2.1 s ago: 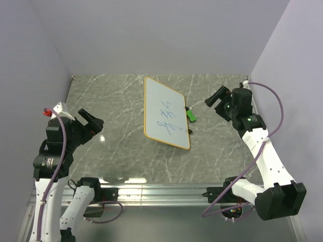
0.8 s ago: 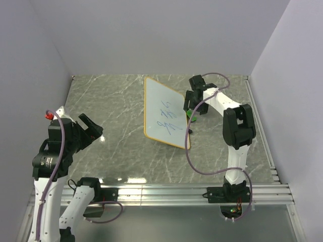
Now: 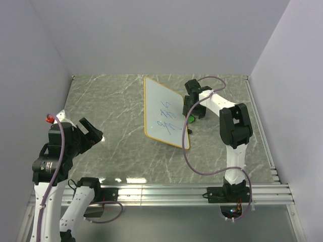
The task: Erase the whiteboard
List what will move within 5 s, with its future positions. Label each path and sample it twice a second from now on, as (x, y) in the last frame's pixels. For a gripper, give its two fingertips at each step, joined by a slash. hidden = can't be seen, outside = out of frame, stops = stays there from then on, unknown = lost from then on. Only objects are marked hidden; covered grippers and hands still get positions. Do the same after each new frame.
green eraser: (191, 117) (191, 118) (196, 121) (204, 124) stops
robot's left gripper: (85, 142)/(101, 132) (85, 145)/(101, 134) (86, 147)/(101, 136) (86, 145)/(101, 135) (86, 146)/(101, 136) (85, 146)/(100, 136) (86, 146)/(100, 135) (86, 146)/(100, 135) (86, 146)/(101, 135) (95, 131)/(110, 122) (136, 109)/(149, 106)
robot's right gripper: (186, 116)/(198, 118) (188, 117)/(192, 118) (195, 121)/(197, 121) (208, 122)/(223, 129) (200, 120)/(212, 124) (202, 121)/(210, 124) (198, 120)/(209, 123) (198, 121)/(209, 124) (200, 124)/(206, 125) (201, 123)/(206, 125) (200, 120)/(205, 122)

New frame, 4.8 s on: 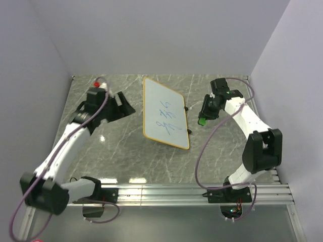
yellow-framed whiteboard: (165, 114) (168, 113) (175, 109) stops
green eraser: (203, 119) (205, 131) (199, 127) (186, 103) (180, 97) (183, 100) (185, 102) (187, 106) (187, 107) (187, 107) (186, 100)
robot's left gripper: (122, 115)/(135, 110) (153, 108)/(156, 107) (166, 100)/(166, 100) stops
robot's right gripper: (199, 117)/(204, 119) (201, 128)/(206, 130) (194, 123)/(199, 125) (178, 94)/(182, 96) (175, 93)/(178, 96) (191, 112)/(195, 114) (180, 99)/(187, 103) (183, 108)/(189, 111) (183, 107)/(189, 111) (187, 108)/(189, 109) (186, 102)/(186, 102)

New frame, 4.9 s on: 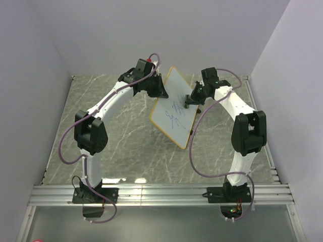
green eraser: (187, 101) (178, 93) (180, 99) (184, 112) (173, 110) (173, 108) (177, 106) (174, 99) (174, 105) (185, 125) (184, 129)
robot's right gripper: (187, 103)/(187, 103) (175, 92)/(175, 92) (175, 97)/(175, 97) (188, 117)/(188, 117) (168, 110)/(168, 110) (168, 108)/(168, 108) (183, 114)/(183, 114) (169, 96)/(169, 96) (171, 104)/(171, 104) (184, 127)/(184, 127) (185, 133)/(185, 133)

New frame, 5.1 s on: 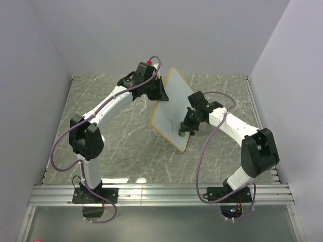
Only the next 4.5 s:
green eraser: (182, 129) (167, 115) (164, 113) (170, 133) (182, 142) (202, 116) (210, 141) stops
robot's left gripper: (167, 101)/(168, 101) (167, 102)/(167, 102) (167, 102)/(167, 102) (167, 102)/(168, 102) (168, 102)/(169, 102) (166, 103)/(169, 103) (159, 114)/(168, 114) (156, 116)/(168, 117) (146, 108)/(163, 108) (89, 98)/(106, 87)
robot's right gripper: (181, 130)/(181, 130) (166, 116)/(166, 116) (163, 115)/(163, 115) (169, 136)/(169, 136) (181, 143)/(181, 143) (200, 114)/(200, 114) (210, 142)/(212, 143) (204, 129)/(218, 139) (205, 114)/(218, 125) (205, 109)/(215, 117)

